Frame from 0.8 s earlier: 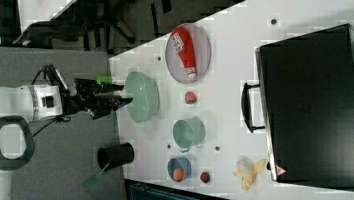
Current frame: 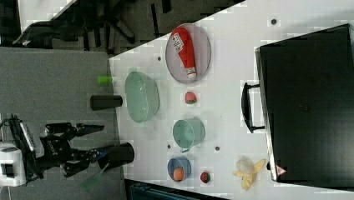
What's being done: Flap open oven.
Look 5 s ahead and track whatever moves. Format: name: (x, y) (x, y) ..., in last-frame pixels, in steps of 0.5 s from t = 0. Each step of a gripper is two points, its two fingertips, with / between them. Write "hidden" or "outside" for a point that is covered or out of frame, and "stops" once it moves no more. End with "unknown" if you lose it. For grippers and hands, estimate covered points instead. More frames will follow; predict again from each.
oven door with black handle: (261, 109) (261, 109) (261, 109) (261, 109) (261, 109) (261, 109) (261, 109) (260, 108) (256, 107) (251, 105) (250, 105)
black robot gripper: (114, 148)/(104, 128) (129, 140)/(124, 132) (163, 138)/(158, 133) (202, 128)/(197, 125) (223, 122)/(217, 120) (243, 115)/(238, 115) (260, 111)/(254, 111) (259, 113)/(255, 113) (251, 114)/(247, 114) (243, 115)/(240, 115) (239, 114)/(236, 115)

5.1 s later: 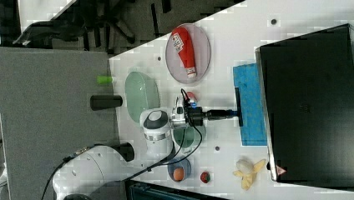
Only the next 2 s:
black robot gripper: (238, 113)/(235, 114) (205, 103)/(202, 102) (173, 95)/(170, 91) (155, 106)/(151, 101) (139, 115)/(136, 110)

